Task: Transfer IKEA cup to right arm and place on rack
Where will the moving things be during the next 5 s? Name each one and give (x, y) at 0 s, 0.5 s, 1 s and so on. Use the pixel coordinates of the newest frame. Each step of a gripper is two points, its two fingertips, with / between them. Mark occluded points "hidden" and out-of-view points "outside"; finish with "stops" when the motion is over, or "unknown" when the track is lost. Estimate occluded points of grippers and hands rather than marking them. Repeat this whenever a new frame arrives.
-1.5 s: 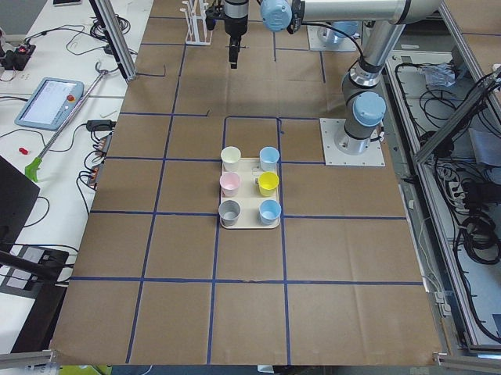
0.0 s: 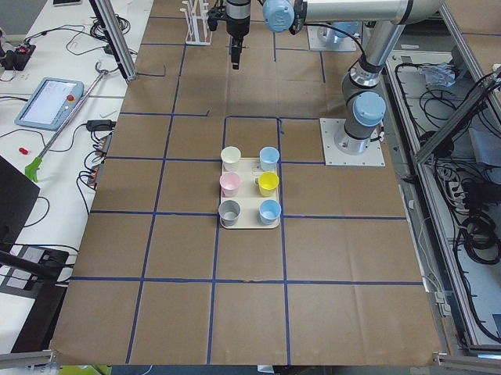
robot's left gripper: (236, 69)/(239, 54) (236, 72)/(239, 56) (232, 93)/(233, 76) (232, 119)/(233, 100) (225, 134)/(227, 114) (223, 143)/(224, 124) (225, 150)/(227, 132) (228, 154)/(230, 137) (232, 156)/(234, 139) (232, 156)/(233, 140) (232, 152)/(233, 148)
robot's right gripper: outside outside outside outside outside outside outside (239, 3)/(247, 11) (242, 5)/(249, 14) (240, 5)/(249, 14) (235, 9)/(244, 19)

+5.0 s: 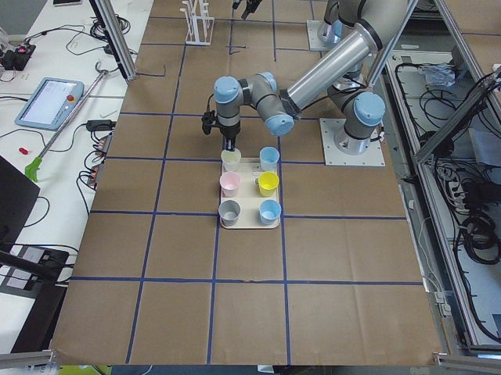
cream cup: (231, 159) (226, 148) (220, 138) (210, 113) (198, 80) (185, 48) (193, 35) (211, 30) (226, 26) (229, 24) (229, 23)
robot's left gripper: (232, 152)/(233, 148) (229, 147)/(229, 147) (222, 127)/(222, 127) (211, 108)/(211, 107) (191, 71)/(191, 70) (187, 38)/(187, 38) (202, 31)/(202, 31) (224, 25)/(224, 25) (236, 25)/(237, 25) stops
robot's right gripper: (235, 9)/(243, 19) (231, 2)/(238, 15) outside/(240, 12) (237, 1)/(245, 18) (237, 1)/(246, 18) (236, 0)/(244, 18) (236, 1)/(245, 18) (235, 3)/(244, 20) (232, 5)/(242, 22) (229, 8)/(240, 24) (226, 12)/(237, 28)

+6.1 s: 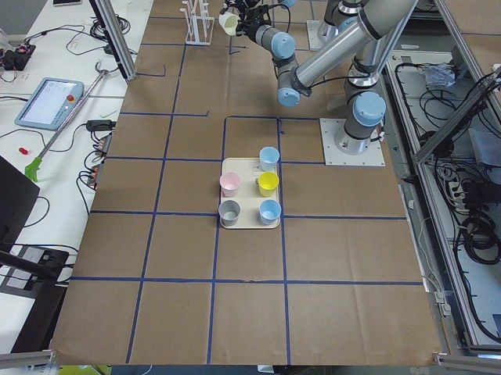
cream cup: (229, 23) (230, 23) (230, 23) (230, 23) (220, 17) hidden hidden hidden hidden hidden (181, 7)
robot's left gripper: (239, 22)/(240, 22) (239, 22)/(240, 21) (236, 21)/(241, 19) (229, 26)/(246, 19) (215, 41)/(232, 31) (194, 61)/(208, 47) (181, 75)/(191, 60) (190, 69)/(196, 53) (233, 69)/(233, 52) (254, 69)/(252, 53) (268, 94)/(266, 78)
robot's right gripper: (222, 15)/(233, 30) (223, 18)/(231, 30) (223, 18)/(231, 30) (222, 18)/(231, 30) (213, 11)/(220, 21) outside outside outside outside (175, 1)/outside (176, 3)/outside

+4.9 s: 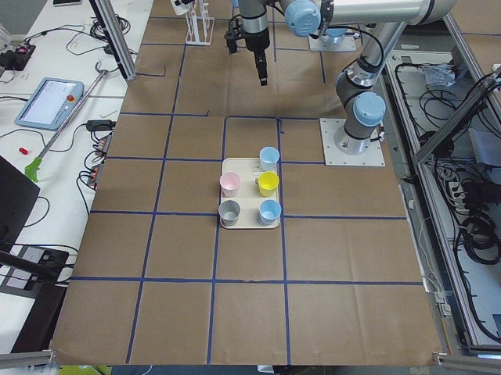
cream cup: (180, 5) (183, 13) (185, 17) stops
light blue cup: (268, 159) (268, 159) (268, 159) (268, 159) (268, 159) (268, 159) (268, 159) (263, 158) (256, 156) (237, 139) (215, 116)
robot's left gripper: (264, 86)/(262, 71) (282, 117)/(279, 99) (284, 131)/(283, 113) (275, 144)/(275, 127) (270, 152)/(270, 134) (272, 157)/(271, 139) (270, 159)/(269, 142) (266, 153)/(266, 151) (257, 150)/(257, 149) (243, 132)/(243, 131) (219, 109)/(219, 109)
robot's right gripper: (176, 3)/outside (177, 3)/outside outside outside outside outside outside/(217, 6) outside/(221, 9) stops

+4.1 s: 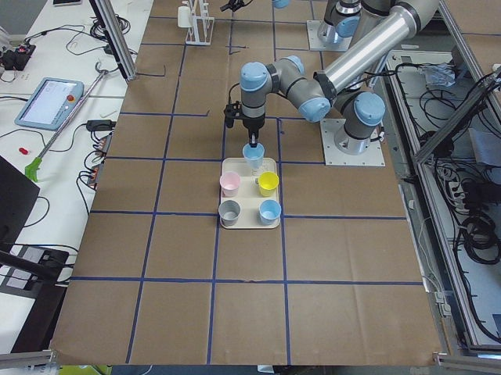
light blue cup: (254, 155) (231, 133) (209, 110) (203, 85) (198, 60) (193, 35) (205, 31) (217, 28) stops
robot's left gripper: (254, 147)/(254, 146) (237, 126)/(237, 125) (212, 101)/(213, 100) (188, 66)/(188, 66) (183, 42)/(183, 42) (202, 30)/(202, 30) (222, 29)/(222, 29) (226, 25)/(227, 25) stops
robot's right gripper: outside/(221, 10) outside/(220, 9) outside/(220, 9) outside/(220, 9) outside/(220, 9) outside/(221, 9) outside/(222, 10) outside/(224, 17) (216, 3)/(226, 20) (215, 6)/(227, 23) (213, 9)/(225, 26)

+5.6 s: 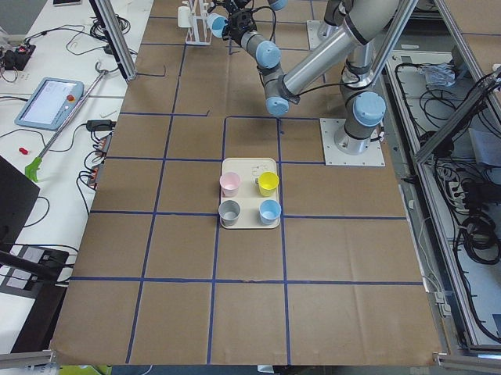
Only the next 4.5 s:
robot's left gripper: (226, 22)/(227, 22) (227, 22)/(227, 21) (227, 21)/(228, 21) (226, 21)/(228, 20) (221, 24)/(235, 16) (212, 33)/(230, 22) (196, 42)/(213, 28) (170, 48)/(184, 30) (172, 60)/(180, 41) (205, 64)/(209, 47)
robot's right gripper: (209, 14)/(222, 31) (208, 16)/(220, 32) (208, 19)/(218, 32) (208, 19)/(218, 31) (208, 19)/(218, 31) (204, 16)/(213, 28) (193, 4)/(200, 15) outside outside outside

